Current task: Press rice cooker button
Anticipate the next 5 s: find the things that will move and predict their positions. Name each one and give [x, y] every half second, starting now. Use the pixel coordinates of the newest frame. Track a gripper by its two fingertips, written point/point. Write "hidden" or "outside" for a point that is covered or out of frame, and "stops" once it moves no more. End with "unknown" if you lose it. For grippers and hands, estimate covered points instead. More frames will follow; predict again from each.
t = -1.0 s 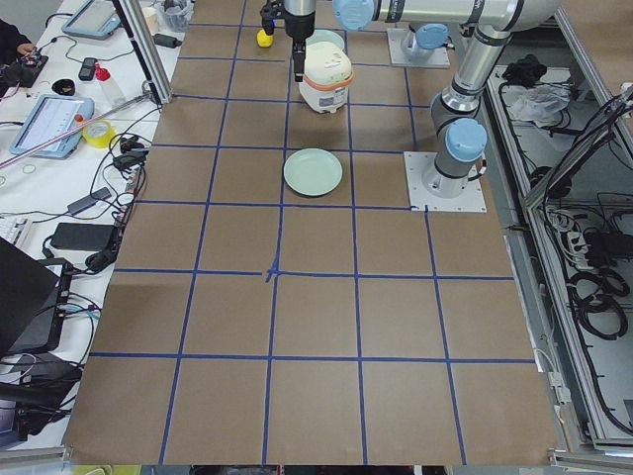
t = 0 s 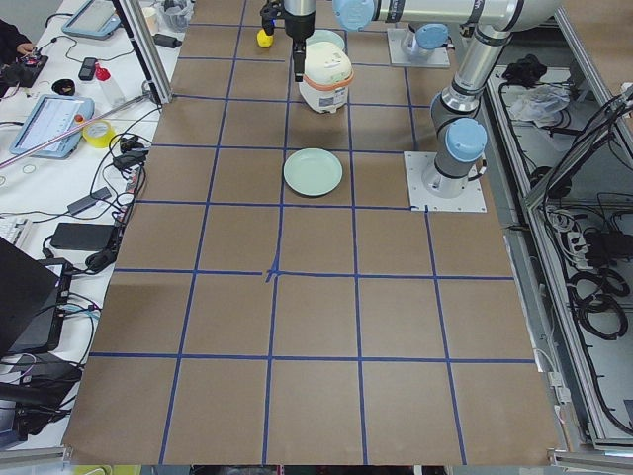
right gripper: outside outside outside outside outside outside outside [311, 29]/[311, 27] [312, 33]/[312, 31] [313, 40]/[313, 38] [315, 45]/[315, 43]

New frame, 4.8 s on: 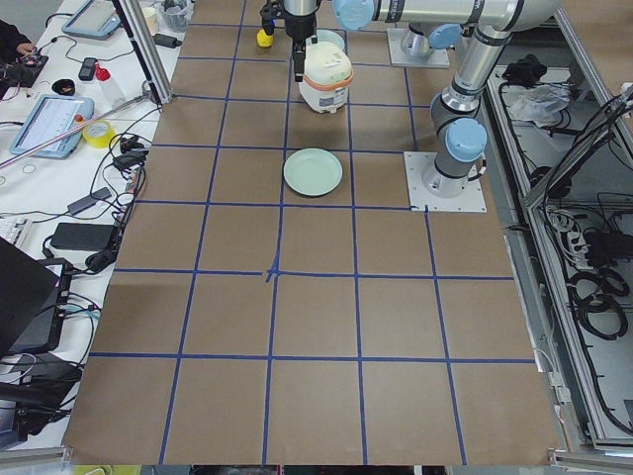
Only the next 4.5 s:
right gripper: [315, 45]/[315, 43] [315, 46]/[315, 44] [314, 46]/[314, 44] [313, 39]/[313, 37] [311, 32]/[311, 30] outside outside outside outside outside

